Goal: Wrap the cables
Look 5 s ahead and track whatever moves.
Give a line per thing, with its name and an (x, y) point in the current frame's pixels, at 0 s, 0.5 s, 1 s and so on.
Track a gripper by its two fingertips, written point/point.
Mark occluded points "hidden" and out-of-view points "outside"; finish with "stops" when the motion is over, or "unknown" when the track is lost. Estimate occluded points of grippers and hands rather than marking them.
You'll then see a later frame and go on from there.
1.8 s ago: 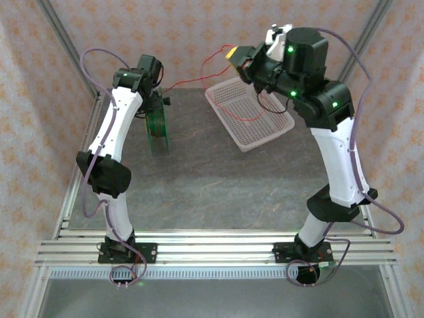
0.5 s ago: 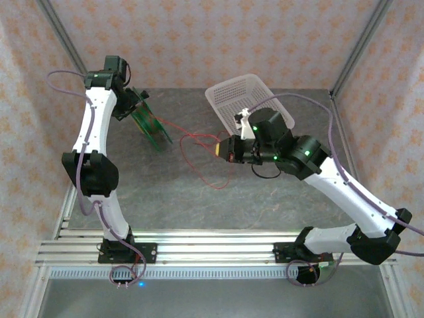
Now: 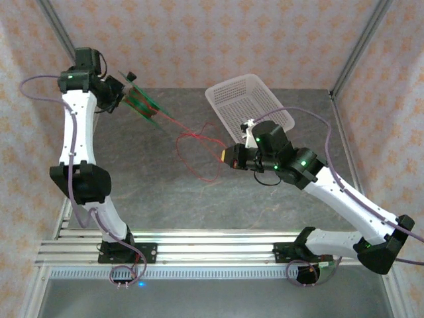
green cable spool: (143, 103) (150, 83) (164, 76) (182, 78) (206, 98) (221, 124) (226, 154) (222, 158) (209, 157) (197, 156) (186, 155)
red cable: (187, 138) (193, 129) (206, 119) (217, 116) (224, 119) (227, 123) (228, 129) (224, 127) (208, 130) (193, 133) (179, 135)
robot's left gripper: (120, 99)/(121, 98) (122, 83)/(122, 82) (129, 78)/(129, 77) (151, 76)/(151, 76) (176, 91)/(177, 91) (194, 114)/(194, 114) (205, 143)/(206, 143) (207, 148)/(207, 148) (193, 140)/(194, 141) (187, 135)/(188, 136) (182, 144)/(182, 145)
robot's right gripper: (224, 156)/(224, 156) (243, 158)/(243, 158) (258, 147)/(258, 147) (271, 141)/(271, 141) (278, 139)/(278, 139) (269, 132)/(269, 132) (268, 120)/(268, 120) (254, 103)/(254, 103) (229, 110)/(229, 110) (225, 118)/(225, 118) (225, 113)/(233, 118)

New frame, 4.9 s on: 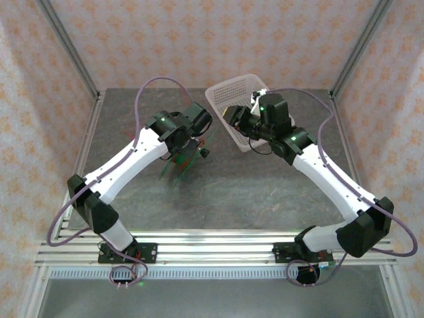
green cable spool: (187, 155) (184, 156) (180, 157) (183, 153) (184, 149) (178, 152) (174, 157) (172, 165) (173, 165) (175, 166) (184, 166)
red cable: (180, 136) (176, 134) (172, 132) (173, 130) (173, 129) (169, 134) (166, 138) (164, 140) (164, 140) (174, 132) (198, 100)
white plastic basket: (250, 113) (250, 113) (250, 113) (264, 112) (276, 111) stops
robot's left gripper: (182, 143)/(183, 144) (178, 145)/(178, 146) (172, 147)/(173, 147) (172, 144)/(173, 144) (173, 140)/(173, 141) (159, 143)/(159, 143) (158, 150)/(159, 150) (159, 157)/(160, 157) (160, 156)/(160, 156) (161, 157)/(162, 157) (170, 158)/(171, 158)
robot's right gripper: (224, 114)/(230, 118) (245, 109)/(259, 116) (228, 125)/(242, 126) (241, 126)/(248, 127) (267, 128)/(278, 133) (214, 114)/(224, 118) (196, 130)/(204, 133) (189, 132)/(197, 135) (186, 130)/(190, 132) (199, 124)/(199, 124) (224, 75)/(224, 75)

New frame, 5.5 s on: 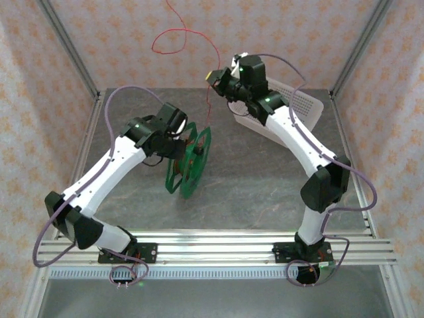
green cable spool: (188, 159) (181, 145) (175, 133) (174, 131) (176, 131) (179, 131) (185, 133) (181, 129) (176, 124) (173, 118) (174, 119)
red cable: (192, 91) (176, 91) (168, 90) (171, 96) (165, 96) (178, 103) (196, 126) (200, 131) (202, 133) (207, 127) (201, 126)
robot's left gripper: (176, 150)/(176, 150) (171, 131)/(172, 131) (160, 124)/(161, 124) (160, 123)/(160, 123) (166, 122)/(166, 122) (164, 122)/(165, 121) (167, 124)/(167, 123) (163, 124)/(164, 123) (159, 120)/(159, 119) stops
robot's right gripper: (207, 78)/(207, 78) (188, 94)/(188, 94) (180, 120)/(180, 120) (170, 137)/(170, 137) (173, 133)/(173, 133) (194, 149)/(194, 149) (202, 157)/(202, 157) (197, 155)/(197, 155) (191, 151)/(193, 155) (196, 148)/(212, 154) (185, 147)/(199, 153)

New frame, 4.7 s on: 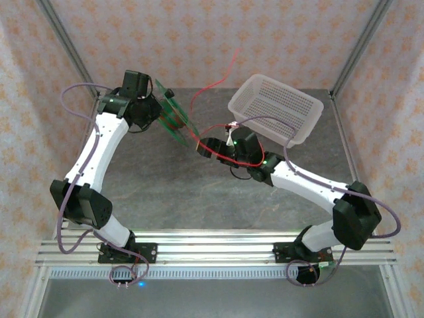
green cable spool: (172, 115) (173, 117) (169, 112) (162, 107) (161, 105) (160, 103) (159, 103) (158, 103) (159, 104) stops
red cable: (210, 124) (200, 126) (202, 124) (210, 117) (203, 119) (202, 107) (208, 116) (207, 117) (201, 129) (201, 133) (203, 130)
robot's left gripper: (155, 113)/(155, 113) (156, 115)/(156, 115) (148, 109)/(149, 109) (144, 107)/(144, 107) (143, 106)/(144, 105) (142, 104)/(143, 104) (142, 103)/(142, 103) (140, 103)/(140, 103) (139, 107)/(140, 107) stops
robot's right gripper: (199, 146)/(216, 151) (175, 165)/(191, 166) (198, 192)/(217, 184) (210, 172)/(234, 166) (206, 186)/(226, 173) (189, 210)/(201, 197) (183, 223)/(189, 212) (215, 153)/(227, 145) (247, 131)/(263, 135) (241, 125)/(254, 127) (248, 126)/(248, 126)

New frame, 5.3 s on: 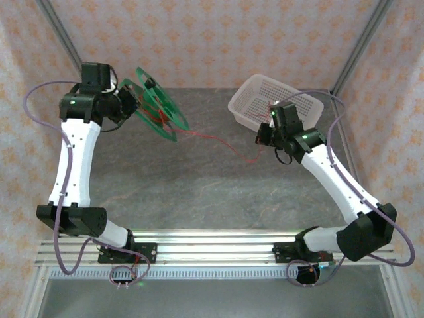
green cable spool: (155, 105) (163, 100) (171, 95) (202, 117) (218, 154) (213, 166) (206, 167) (201, 152) (195, 146) (191, 143) (190, 139)
red cable: (203, 131) (209, 127) (214, 123) (229, 130) (237, 141) (234, 135) (227, 123) (217, 105) (199, 112) (191, 121) (191, 124)
robot's left gripper: (136, 105)/(137, 105) (136, 100)/(136, 100) (142, 97)/(143, 96) (177, 111)/(177, 111) (201, 144)/(202, 144) (196, 155)/(196, 156) (196, 157)/(196, 157) (187, 143)/(188, 143) (183, 138)/(183, 138) (180, 136)/(180, 136) (175, 135)/(175, 135)
robot's right gripper: (262, 133)/(262, 133) (276, 140)/(276, 140) (278, 143)/(278, 143) (287, 135)/(287, 135) (292, 119)/(292, 119) (283, 97)/(283, 97) (258, 82)/(258, 82) (238, 80)/(238, 80) (205, 102)/(205, 102) (198, 123)/(198, 123) (200, 156)/(200, 156)

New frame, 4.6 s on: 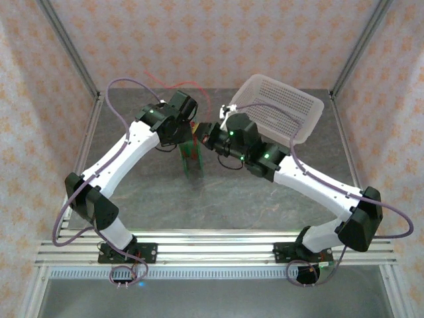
green cable spool: (189, 142) (190, 139) (190, 135) (190, 131) (196, 130) (199, 126) (197, 126) (197, 132) (190, 142) (186, 147) (187, 153)
red cable: (189, 123) (191, 124) (192, 126) (193, 127) (198, 128) (195, 122) (190, 119) (197, 134) (192, 140) (189, 143) (190, 144)
robot's left gripper: (178, 136)/(178, 136) (175, 135)/(176, 135) (174, 134)/(174, 134) (175, 127)/(175, 127) (180, 125)/(180, 124) (182, 123)/(182, 123) (178, 120)/(179, 120) (185, 125)/(186, 125) (175, 142)/(175, 142) (170, 145)/(170, 145) (169, 146)/(169, 145)
robot's right gripper: (194, 130)/(194, 130) (204, 159)/(204, 159) (206, 163)/(206, 163) (205, 155)/(205, 155) (211, 159)/(211, 159) (206, 157)/(211, 159) (206, 163)/(221, 164) (237, 112)/(250, 120) (234, 153)/(243, 159) (212, 142)/(219, 144) (209, 142)/(210, 142)

